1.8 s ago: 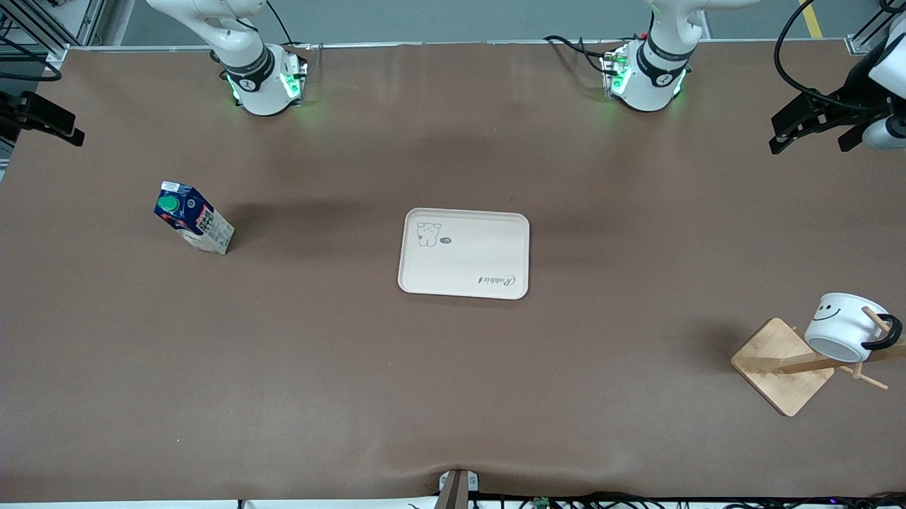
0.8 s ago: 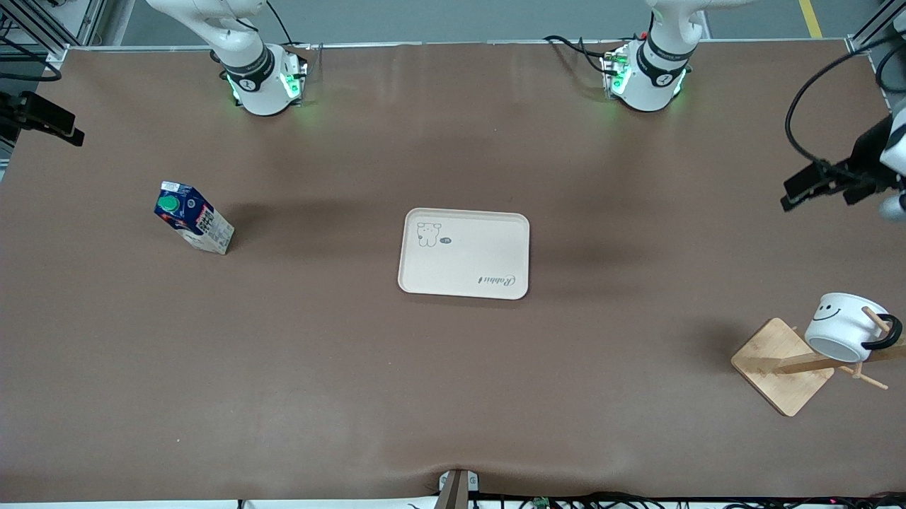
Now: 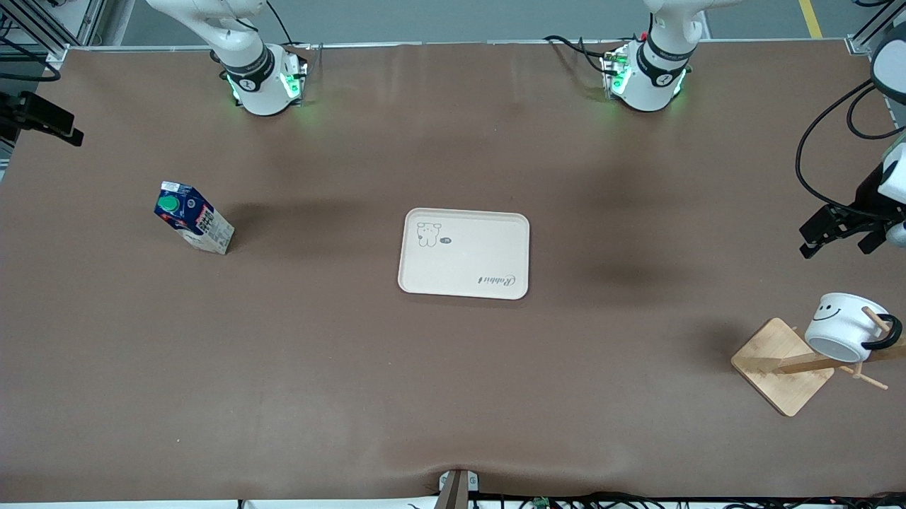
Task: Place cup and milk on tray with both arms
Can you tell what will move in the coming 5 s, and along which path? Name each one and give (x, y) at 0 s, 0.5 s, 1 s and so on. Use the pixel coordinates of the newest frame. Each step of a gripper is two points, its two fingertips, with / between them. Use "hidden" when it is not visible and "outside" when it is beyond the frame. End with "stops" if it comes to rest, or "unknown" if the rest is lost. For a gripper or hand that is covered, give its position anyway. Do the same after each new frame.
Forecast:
white smiley cup with black handle: (848, 327) (848, 327) (848, 327) (848, 327) (847, 331) (846, 335) (841, 332) (822, 319) (776, 300) (674, 277) (574, 257)
robot's left gripper: (806, 255)/(859, 251) (814, 263)/(864, 269) (817, 281)/(864, 293) (819, 301)/(857, 311) (818, 311)/(840, 318) (816, 317)/(820, 319) (813, 317)/(818, 318) (796, 296)/(800, 298) (758, 276)/(762, 279) (649, 258)/(654, 258) (550, 237)/(554, 237)
robot's right gripper: (17, 135)/(79, 140) (17, 135)/(79, 140) (17, 135)/(79, 140) (17, 135)/(79, 141) (20, 140)/(82, 145) (64, 169)/(121, 171) (88, 188)/(141, 190) (115, 195)/(163, 198) (118, 190)/(166, 195) (130, 197)/(173, 204) (148, 194)/(188, 202)

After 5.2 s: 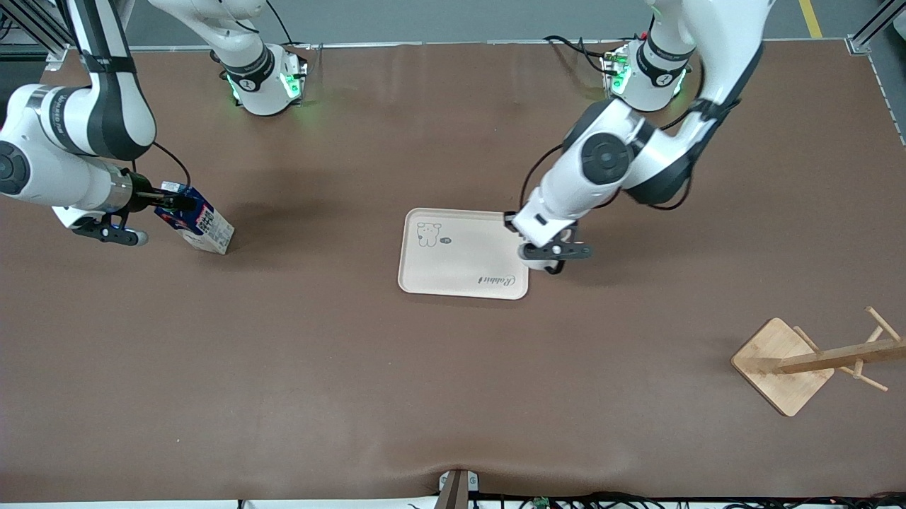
blue and white milk carton: (194, 218) (193, 216) (167, 204) (178, 195) (249, 188) (353, 202) (418, 222) (437, 230) stops
white smiley cup with black handle: (539, 250) (514, 238) (510, 238) hidden (511, 239) stops
robot's left gripper: (521, 231)/(525, 232) (492, 228)/(496, 228) (487, 226)/(491, 226) (482, 238)/(509, 237) (516, 264)/(560, 256) (612, 278)/(661, 262) (695, 266)/(751, 252) (722, 247)/(783, 235) (740, 211)/(806, 204) (754, 177)/(816, 170) (744, 158)/(803, 152)
robot's right gripper: (153, 196)/(191, 204) (162, 195)/(189, 201) (133, 184)/(159, 188) (142, 176)/(171, 177) (214, 168)/(241, 166) (335, 179)/(363, 182) (400, 195)/(427, 196) (420, 212)/(445, 214) (409, 212)/(450, 215) (362, 210)/(408, 216) (261, 206)/(311, 217)

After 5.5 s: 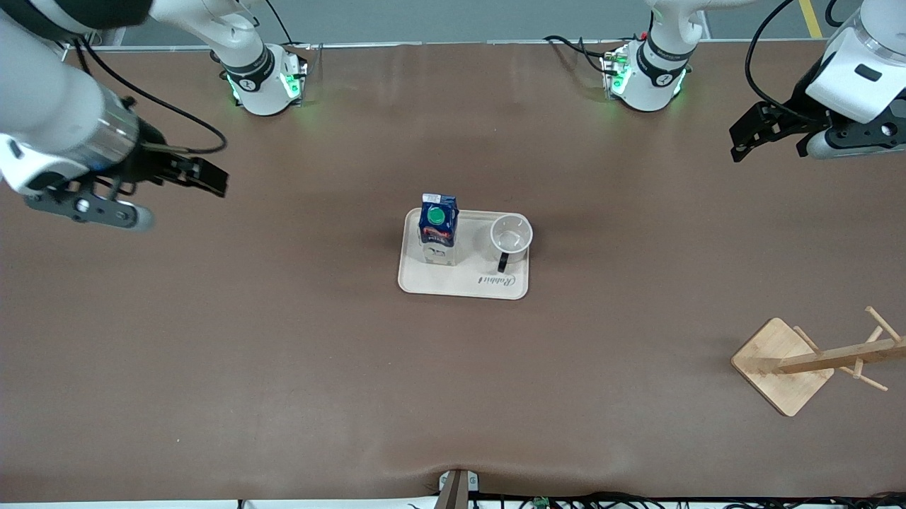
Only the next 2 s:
robot's right gripper: (164, 179)/(221, 190) (83, 157)/(143, 164) (33, 161)/(96, 159) (5, 159)/(70, 159) (10, 153)/(74, 152)

